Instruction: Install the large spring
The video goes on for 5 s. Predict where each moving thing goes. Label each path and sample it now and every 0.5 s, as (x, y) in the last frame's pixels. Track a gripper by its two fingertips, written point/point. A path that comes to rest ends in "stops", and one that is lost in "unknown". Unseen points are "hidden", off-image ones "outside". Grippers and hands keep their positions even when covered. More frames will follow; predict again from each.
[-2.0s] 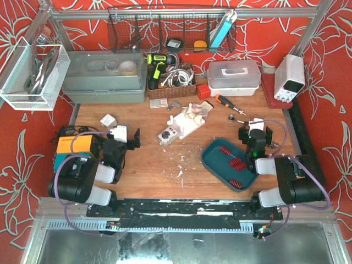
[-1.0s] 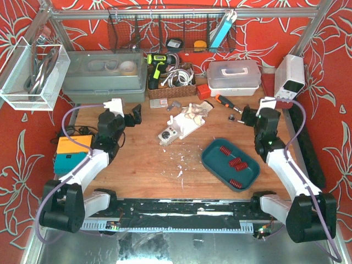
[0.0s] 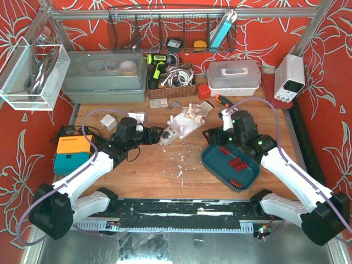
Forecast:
grey dial device: (169, 135) (169, 135) (169, 135) (169, 135) (169, 135) hidden hidden hidden (130, 127) stops
robot's left gripper: (148, 129)/(162, 129) (154, 127)/(170, 135) (159, 131)/(173, 142) (162, 131)/(172, 139) (156, 131)/(165, 137) (127, 127)/(139, 127) (122, 123)/(142, 120) (155, 124)/(171, 128) (162, 141)/(177, 148) (159, 136)/(175, 143) (158, 137)/(174, 144)
robot's right gripper: (204, 133)/(222, 128) (202, 140)/(221, 132) (207, 135)/(226, 128) (208, 133)/(228, 128) (210, 133)/(230, 127) (210, 133)/(231, 127) (213, 131)/(234, 128) (210, 132)/(229, 128) (197, 120)/(208, 116) (195, 118)/(204, 115) (197, 113)/(202, 112)

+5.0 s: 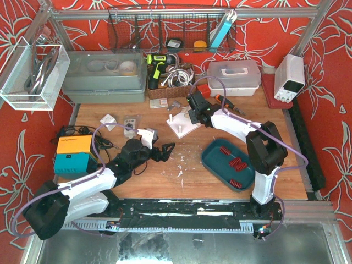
beige work glove: (197, 111) (197, 111) (197, 111) (196, 111) (211, 111) (241, 116) (250, 116) stops
robot's left gripper: (158, 137)/(174, 144) (158, 137)/(174, 144) (157, 137)/(174, 144) (158, 137)/(174, 144) (158, 138)/(174, 144) (158, 138)/(174, 144) (158, 138)/(174, 144) (165, 138)/(179, 147) (168, 140)/(182, 150) stops
robot's right gripper: (198, 113)/(201, 112) (196, 116)/(205, 113) (198, 118)/(204, 116) (202, 112)/(203, 111) (216, 98)/(217, 97) (248, 102)/(254, 103) (240, 109)/(258, 113) (247, 135)/(257, 140) (241, 157)/(248, 161) (239, 164)/(246, 169) (237, 164)/(244, 170)

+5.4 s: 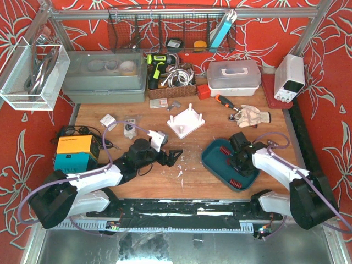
red coil spring: hidden hidden hidden (211, 135) (197, 142) (188, 148) (186, 150) (185, 150) (184, 151) (183, 148) (179, 130)
robot's left gripper: (167, 141)/(182, 151) (167, 140)/(182, 150) (165, 138)/(180, 147) (155, 134)/(170, 140) (157, 135)/(167, 138) (176, 140)/(183, 144) (183, 149)/(191, 153) (185, 148)/(190, 152) (185, 148)/(191, 151) (183, 145)/(188, 147) (173, 124)/(179, 125)
robot's right gripper: (235, 166)/(241, 171) (237, 165)/(242, 169) (240, 148)/(245, 152) (214, 141)/(220, 141) (189, 148)/(194, 143) (186, 154)/(190, 148) (184, 152)/(188, 146) (184, 153)/(188, 147) (183, 155)/(187, 148) (182, 154)/(191, 142) (198, 131)/(220, 123)

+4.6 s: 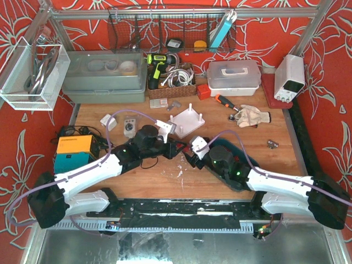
red coil spring: (183, 147) (178, 128) hidden hidden hidden hidden (170, 119) stops
robot's left gripper: (181, 143)/(186, 145) (172, 122)/(178, 123) (169, 112)/(175, 113) (167, 111)/(173, 111) (168, 114)/(174, 115) (165, 115)/(177, 117) (160, 121)/(180, 124) (164, 139)/(181, 148) (167, 137)/(183, 148) stops
robot's right gripper: (183, 151)/(195, 138) (202, 134)/(224, 126) (212, 136)/(234, 131) (211, 136)/(233, 131) (210, 137)/(232, 131) (209, 139)/(230, 133) (214, 132)/(236, 131) (231, 143)/(246, 149) (234, 152)/(242, 156) (231, 156)/(238, 161) (228, 159)/(236, 165)

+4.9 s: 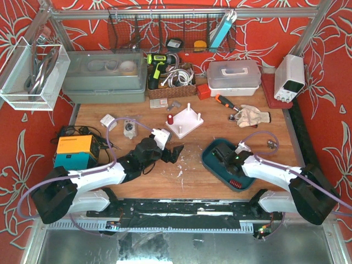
red coil spring: hidden hidden hidden (217, 137) (205, 138) (189, 145) (185, 150) (185, 150) (185, 150) (185, 139) (186, 119)
robot's left gripper: (166, 136)/(183, 146) (166, 136)/(183, 146) (166, 136)/(183, 146) (165, 136)/(182, 145) (160, 136)/(178, 141) (174, 141)/(182, 145) (182, 146)/(190, 151) (185, 149)/(191, 152) (186, 150)/(190, 152) (181, 139)/(186, 141) (178, 116)/(184, 118)
robot's right gripper: (228, 159)/(236, 164) (229, 158)/(237, 163) (230, 156)/(235, 159) (225, 142)/(232, 142) (197, 138)/(203, 135) (187, 152)/(191, 146) (184, 153)/(188, 146) (184, 153)/(188, 147) (184, 153)/(188, 147) (182, 156)/(195, 138) (201, 137)/(222, 128)

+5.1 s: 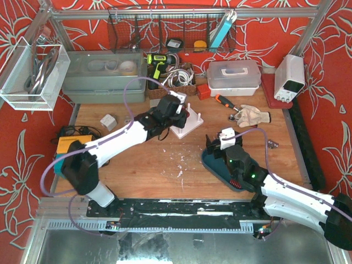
robot's left gripper: (180, 111)/(186, 113) (184, 100)/(190, 102) (184, 100)/(190, 102) (185, 100)/(190, 102) (183, 101)/(193, 104) (171, 107)/(190, 111) (163, 131)/(180, 136) (163, 135)/(179, 143) (159, 132)/(175, 140) stops
robot's right gripper: (207, 135)/(228, 129) (216, 134)/(238, 131) (216, 134)/(238, 131) (216, 134)/(238, 131) (215, 135)/(237, 132) (214, 136)/(235, 133) (212, 133)/(234, 130) (219, 150)/(231, 147) (223, 153)/(231, 150) (220, 152)/(228, 149) (219, 152)/(228, 149)

